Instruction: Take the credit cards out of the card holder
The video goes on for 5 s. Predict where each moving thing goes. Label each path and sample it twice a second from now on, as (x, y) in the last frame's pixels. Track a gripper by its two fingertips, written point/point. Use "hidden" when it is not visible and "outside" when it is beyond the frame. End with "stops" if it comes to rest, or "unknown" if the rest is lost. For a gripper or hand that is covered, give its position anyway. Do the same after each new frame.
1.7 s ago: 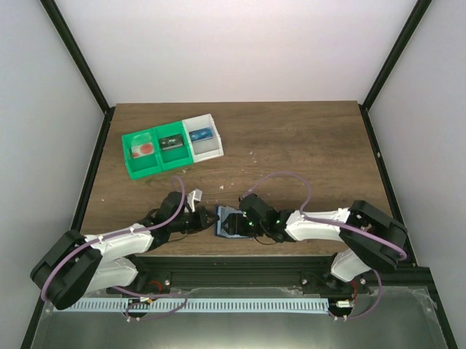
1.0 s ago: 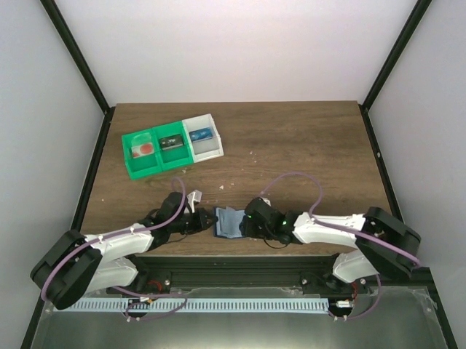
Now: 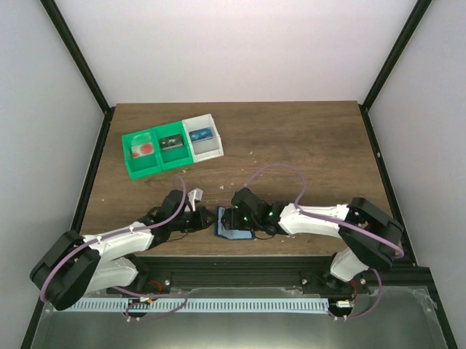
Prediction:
blue credit card: hidden hidden hidden hidden hidden (229, 225) (229, 224) (230, 223) (234, 221) (241, 218) (247, 210)
robot's left gripper: (219, 217)/(219, 217) (218, 217)/(218, 217) (218, 217)/(218, 217) (216, 218)/(218, 218) (213, 211)/(220, 209) (220, 220)/(220, 220) (219, 224)/(219, 224) (219, 224)/(219, 223) (220, 222)/(220, 222) (221, 220)/(221, 220) (217, 207)/(231, 203)
robot's right gripper: (225, 212)/(241, 213) (228, 212)/(242, 213) (233, 213)/(250, 214) (235, 207)/(240, 207) (236, 217)/(241, 217) (237, 218)/(241, 218) (234, 219)/(237, 220) (233, 217)/(233, 217) (242, 216)/(242, 216) (249, 214)/(249, 214) (256, 206)/(256, 206)

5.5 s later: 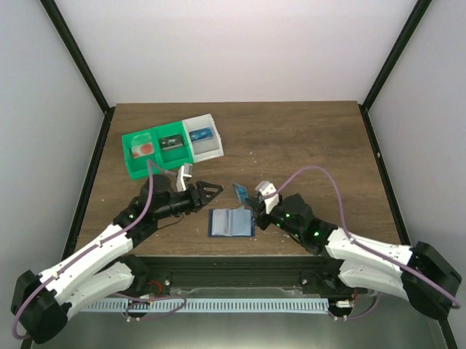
blue credit card: (240, 193) (227, 196) (225, 198) (226, 199) (226, 199) (216, 178) (204, 154) (196, 136) (197, 133) (199, 131) (199, 130)
robot's left gripper: (217, 193)/(223, 188) (217, 199)/(221, 191) (217, 204)/(219, 195) (218, 203)/(220, 196) (220, 199)/(220, 199) (215, 196)/(215, 196) (198, 155)/(198, 155) (191, 135)/(191, 135) (192, 125)/(192, 125) stops
robot's right gripper: (252, 192)/(252, 192) (239, 193)/(239, 193) (237, 194)/(237, 194) (237, 196)/(237, 196) (239, 199)/(239, 199) (237, 210)/(256, 193) (244, 217)/(266, 197) (245, 221)/(265, 200) (243, 221)/(263, 201) (242, 216)/(263, 198) (246, 213)/(268, 197)

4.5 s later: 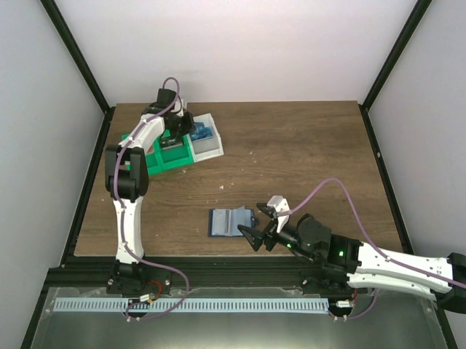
robot's left gripper: (193, 126)/(193, 126) (193, 126)/(194, 126) (194, 123)/(194, 123) (194, 125)/(194, 125) (191, 123)/(196, 120) (182, 114)/(196, 106) (182, 137)/(200, 131) (198, 187)/(211, 184) (198, 203)/(211, 198) (200, 209)/(211, 204) (199, 209)/(212, 204)
robot's right gripper: (242, 215)/(264, 198) (246, 213)/(268, 197) (249, 212)/(271, 198) (250, 212)/(272, 198) (250, 213)/(272, 199) (254, 207)/(278, 199) (249, 210)/(268, 206) (239, 216)/(250, 214) (233, 211)/(241, 210) (228, 215)/(235, 214) (228, 216)/(234, 215)

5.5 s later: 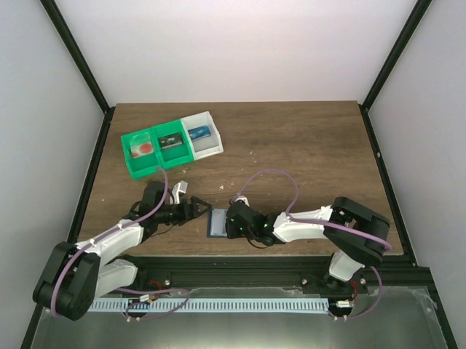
robot's left gripper: (200, 211)/(212, 206) (205, 216)/(216, 210) (207, 216)/(216, 209) (209, 217)/(218, 210) (215, 221)/(225, 215) (216, 219)/(226, 212) (217, 220)/(226, 214) (219, 220)/(226, 215) (217, 220)/(224, 216) (219, 222)/(225, 218) (223, 223)/(227, 220)

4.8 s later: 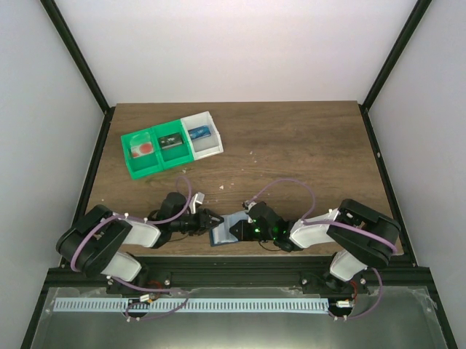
robot's left gripper: (221, 222)/(225, 219) (225, 224)/(229, 221) (226, 222)/(230, 219) (223, 218)/(231, 216) (218, 216)/(228, 215) (223, 217)/(223, 217) (230, 216)/(233, 215) (241, 218)/(244, 216) (226, 200)/(230, 198) (210, 215)/(214, 213) (209, 220)/(213, 218)
robot's right gripper: (234, 221)/(235, 222) (233, 220)/(237, 220) (242, 209)/(253, 209) (250, 212)/(259, 212) (250, 216)/(255, 216) (248, 216)/(253, 217) (244, 219)/(250, 220) (249, 212)/(255, 214) (241, 212)/(247, 213) (226, 218)/(231, 218) (227, 218)/(232, 219)

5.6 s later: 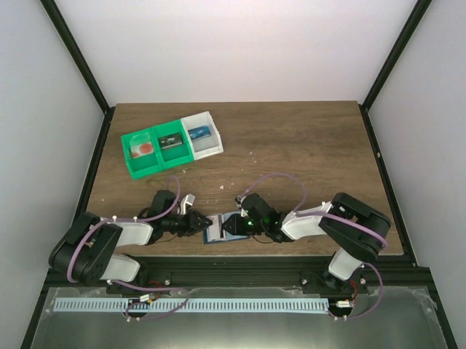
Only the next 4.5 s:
robot's right gripper: (225, 219)/(229, 219) (226, 219)/(227, 219) (228, 220)/(228, 220) (229, 220)/(229, 220) (230, 220)/(230, 220) stops

